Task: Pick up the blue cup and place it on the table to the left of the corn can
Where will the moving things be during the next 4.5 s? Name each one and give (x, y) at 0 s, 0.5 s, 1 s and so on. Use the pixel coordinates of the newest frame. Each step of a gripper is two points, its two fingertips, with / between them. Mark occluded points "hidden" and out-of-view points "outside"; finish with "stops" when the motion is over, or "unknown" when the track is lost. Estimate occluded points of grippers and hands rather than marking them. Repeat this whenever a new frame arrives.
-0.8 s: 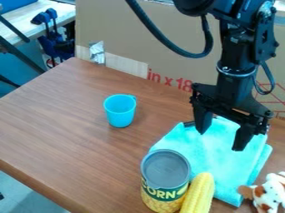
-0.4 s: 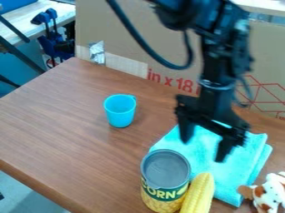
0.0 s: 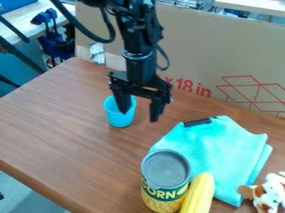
blue cup: (120, 111) (120, 111) (120, 111) (120, 111) (119, 113) (117, 119) (113, 141) (108, 162) (101, 163) (101, 163)
black robot gripper: (124, 113)/(154, 121) (116, 102)/(143, 110) (118, 106)/(143, 114) (123, 110)/(139, 117) (125, 116)/(136, 122) (125, 124)/(133, 128) (122, 148)/(130, 152) (118, 170)/(126, 174) (105, 167)/(123, 171) (99, 156)/(133, 162)

